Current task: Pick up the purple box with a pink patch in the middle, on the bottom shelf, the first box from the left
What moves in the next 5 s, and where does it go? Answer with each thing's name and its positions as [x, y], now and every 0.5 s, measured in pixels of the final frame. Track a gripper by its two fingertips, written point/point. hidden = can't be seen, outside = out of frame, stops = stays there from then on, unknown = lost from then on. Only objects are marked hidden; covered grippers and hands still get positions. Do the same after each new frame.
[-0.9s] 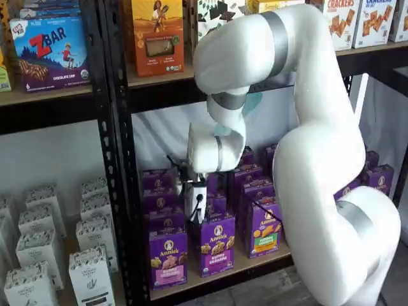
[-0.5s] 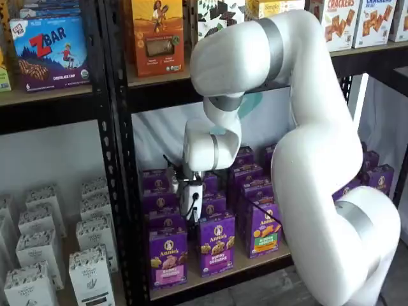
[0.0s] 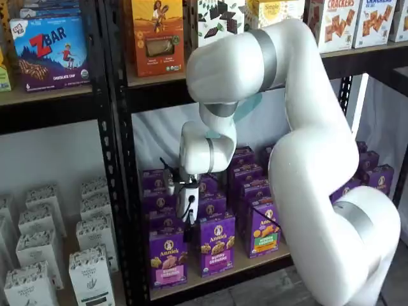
purple box with pink patch: [168, 258] [168, 258] [168, 258] [168, 258] [168, 258] [168, 258] [168, 258] [169, 259] [169, 259] [171, 260] [177, 264]
white gripper with black fingers: [188, 242]/[184, 229] [186, 244]/[182, 231] [183, 248]/[180, 235] [181, 252]/[177, 239] [179, 254]/[176, 241] [178, 255]/[175, 243] [177, 255]/[175, 244] [177, 254]/[175, 246] [177, 253]/[175, 247] [179, 252]/[177, 247] [184, 255]/[182, 249]

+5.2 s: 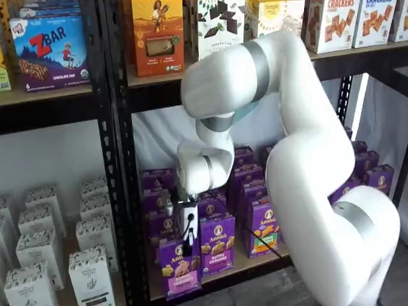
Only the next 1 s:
purple box with pink patch: [180, 266] [193, 266] [203, 266]
white gripper with black fingers: [187, 256]/[186, 250] [200, 255]/[198, 249] [210, 254]/[208, 248]

